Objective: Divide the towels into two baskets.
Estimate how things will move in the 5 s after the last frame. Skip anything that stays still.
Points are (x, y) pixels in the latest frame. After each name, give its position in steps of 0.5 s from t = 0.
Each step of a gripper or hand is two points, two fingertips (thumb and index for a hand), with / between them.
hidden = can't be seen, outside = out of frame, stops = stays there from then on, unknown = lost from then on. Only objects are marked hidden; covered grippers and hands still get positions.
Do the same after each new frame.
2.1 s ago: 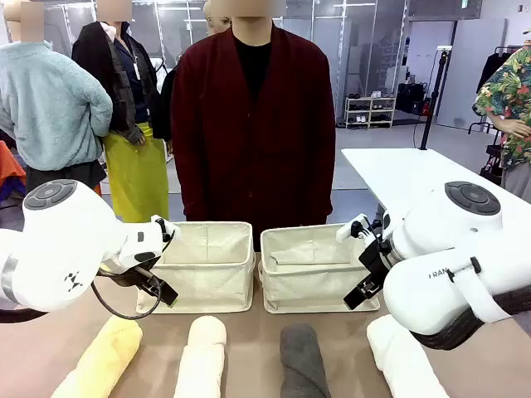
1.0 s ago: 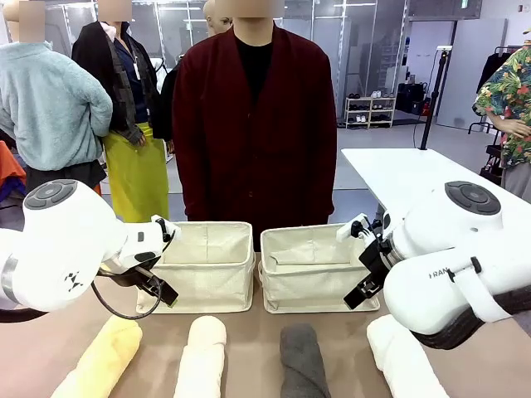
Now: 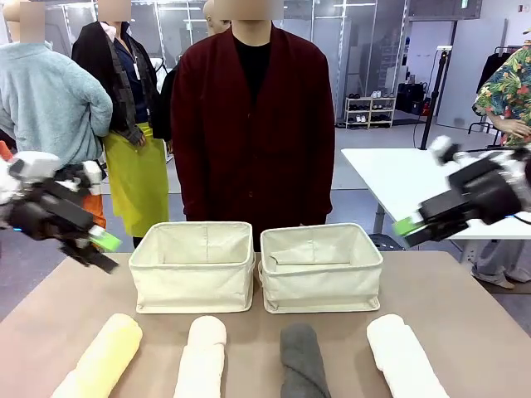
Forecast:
hand on the left: outside outside outside (220, 236)/(214, 248) (218, 209)/(214, 220) (213, 204)/(208, 216) (206, 211)/(198, 226) (198, 208)/(189, 225) (192, 210)/(184, 226) (197, 213)/(190, 232) (197, 215)/(191, 233)
robot's left gripper: (120, 253)/(119, 270) outside/(19, 254) outside outside outside outside outside outside (35, 257)/(35, 267) (80, 301)/(61, 296) (93, 313)/(62, 307)
robot's right gripper: (402, 244)/(392, 232) (524, 244)/(527, 215) outside stops

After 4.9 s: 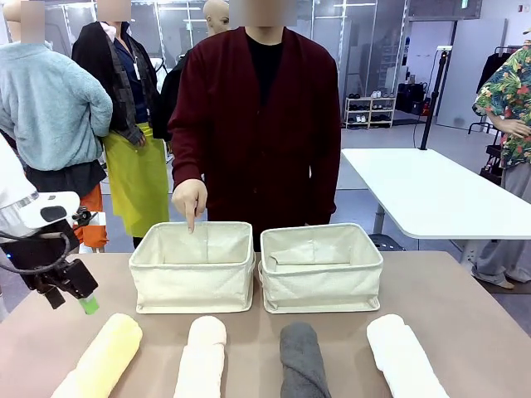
rolled yellow towel: (98, 365) (98, 365) (98, 365) (98, 365) (101, 366) (102, 365) (99, 358) (81, 335) (56, 334) (65, 322) (100, 284)
robot's left gripper: (91, 312)/(61, 306) (106, 322)/(73, 317) (112, 333)/(78, 328) (117, 351)/(81, 347) (117, 368)/(84, 362) (118, 372)/(102, 368) (118, 361)/(105, 357) (109, 326)/(99, 319) (58, 355)/(64, 338) (58, 357)/(67, 339) (79, 328)/(89, 309)

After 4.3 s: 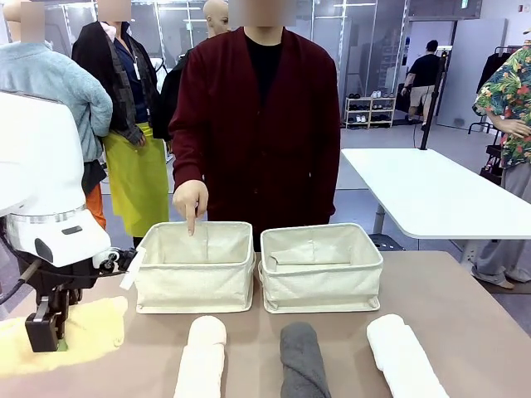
rolled yellow towel: (51, 337) (86, 299) (121, 261) (158, 229) (189, 215) (191, 221) (196, 221) hidden hidden hidden hidden
hand on the left: (197, 216)/(192, 235) (198, 216)/(192, 236) (198, 216)/(192, 236) (198, 216)/(192, 236) (199, 219)/(193, 239) (197, 205)/(189, 221) (203, 209)/(197, 222) outside outside outside outside
robot's left gripper: (59, 357)/(69, 339) (64, 351)/(73, 332) (114, 274)/(124, 257) (174, 237)/(180, 224) (198, 222)/(203, 212) (200, 227)/(204, 219) (201, 230)/(212, 210) (200, 229)/(211, 208) (197, 231)/(207, 209) (198, 232)/(209, 211) (198, 221)/(208, 199)

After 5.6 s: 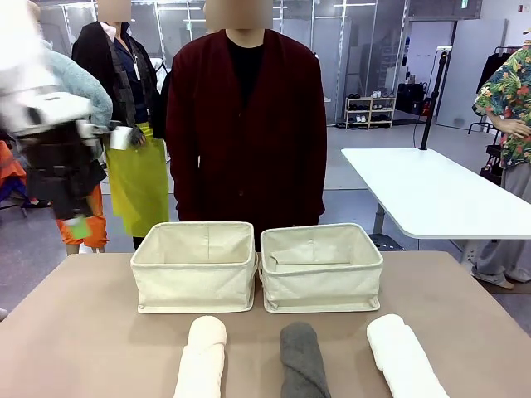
hand on the left: outside outside outside outside outside (226, 237)/(220, 248) (224, 235)/(218, 247) (219, 238)/(213, 249) (208, 240)/(203, 250) (202, 240)/(197, 251) (202, 240)/(197, 251)
hand on the right: outside outside outside outside outside (324, 220)/(331, 239) (322, 222)/(328, 242) (321, 221)/(330, 241) (317, 220)/(327, 240) (313, 218)/(324, 239) (311, 218)/(322, 239)
robot's left gripper: (93, 235)/(103, 214) outside outside outside stops
robot's right gripper: outside outside outside outside outside outside outside outside (494, 340)/(464, 332) (446, 337)/(414, 327) (405, 344)/(373, 334)

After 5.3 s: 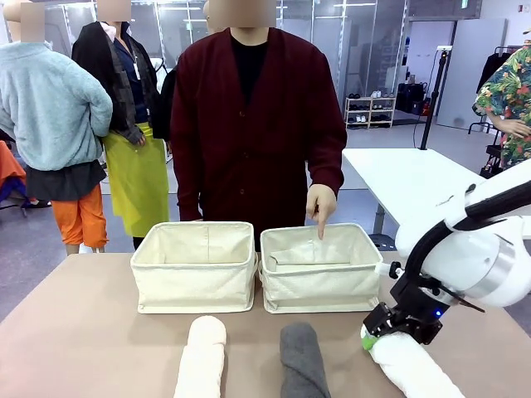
rolled white towel: (412, 366) (411, 366) (436, 364) (443, 363) (435, 360) (400, 311) (344, 233) (329, 244) (314, 254) (302, 263) (300, 261)
robot's right gripper: (394, 355)/(368, 349) (386, 353)/(369, 350) (387, 348)/(377, 353) (395, 388)/outside (390, 383)/outside (369, 333)/(377, 349) (308, 245)/(314, 255) (296, 239)/(300, 249) (294, 236)/(298, 251) (296, 229)/(302, 253) (297, 230)/(304, 253)

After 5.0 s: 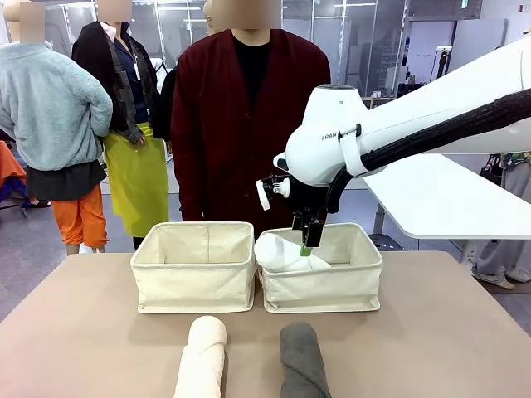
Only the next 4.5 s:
hand on the right: outside outside outside outside outside outside outside (327, 193)/(327, 205) (323, 207)/(332, 226) (319, 214)/(330, 237)
robot's right gripper: (297, 230)/(304, 253) (296, 230)/(303, 253) (297, 229)/(303, 253) (352, 235)/(353, 257) (445, 247)/(440, 255) outside outside outside stops

